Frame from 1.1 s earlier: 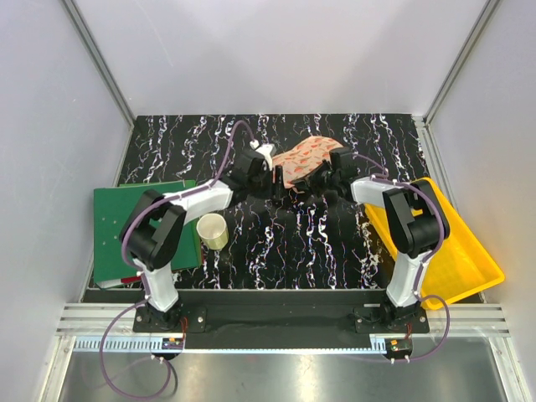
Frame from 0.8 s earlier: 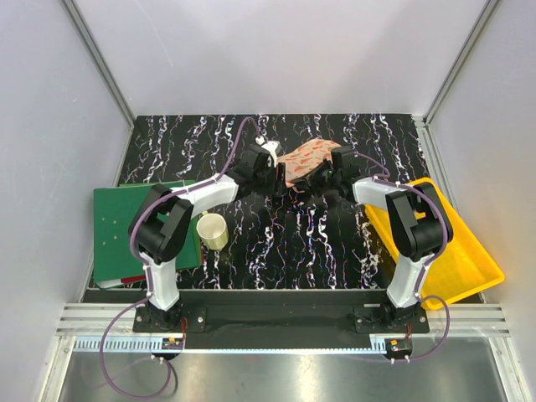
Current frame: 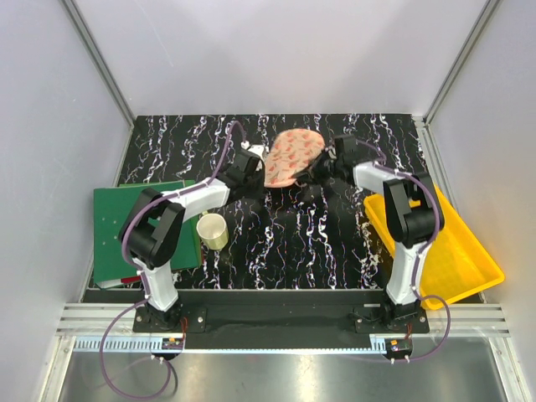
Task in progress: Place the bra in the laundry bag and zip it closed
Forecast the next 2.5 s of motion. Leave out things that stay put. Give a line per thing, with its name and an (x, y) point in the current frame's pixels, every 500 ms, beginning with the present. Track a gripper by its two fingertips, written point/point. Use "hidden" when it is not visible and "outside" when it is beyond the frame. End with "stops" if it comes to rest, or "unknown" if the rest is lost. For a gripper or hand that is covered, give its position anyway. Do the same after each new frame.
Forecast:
pink patterned laundry bag: (293, 157) (282, 160) stops
robot's left gripper: (264, 192)/(264, 192) (291, 193)/(291, 193) (291, 196)/(291, 196) (259, 188)/(259, 188) (251, 179)/(268, 182) (252, 238)/(271, 248)
robot's right gripper: (295, 178)/(295, 178) (299, 186)/(305, 195) (299, 186)/(299, 186) (304, 185)/(304, 185) (313, 179)/(335, 189) (307, 242)/(334, 243)

